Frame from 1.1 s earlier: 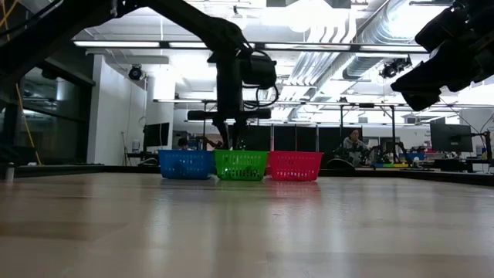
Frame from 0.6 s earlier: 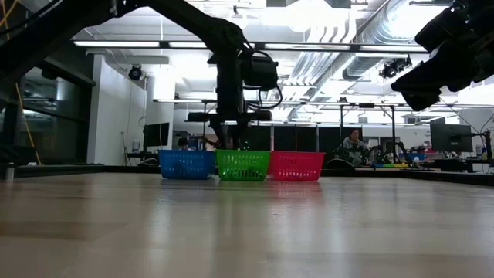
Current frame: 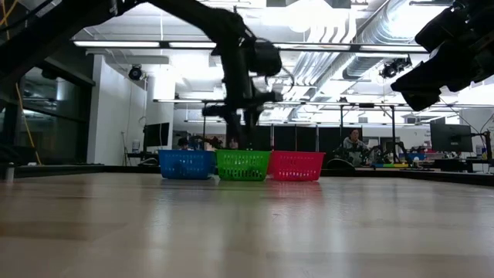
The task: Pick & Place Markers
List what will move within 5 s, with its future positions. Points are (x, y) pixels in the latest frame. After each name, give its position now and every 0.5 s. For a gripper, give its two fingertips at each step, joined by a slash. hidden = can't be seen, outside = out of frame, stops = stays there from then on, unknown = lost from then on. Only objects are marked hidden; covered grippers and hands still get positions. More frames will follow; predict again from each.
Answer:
robot's left gripper: (242, 145)/(250, 144) (292, 82)/(300, 78) (338, 21)/(348, 10) (310, 36)/(318, 28) (264, 56)/(266, 46) (208, 53)/(206, 44) (165, 55)/(161, 47) (150, 57)/(144, 50) (121, 69)/(113, 62) stops

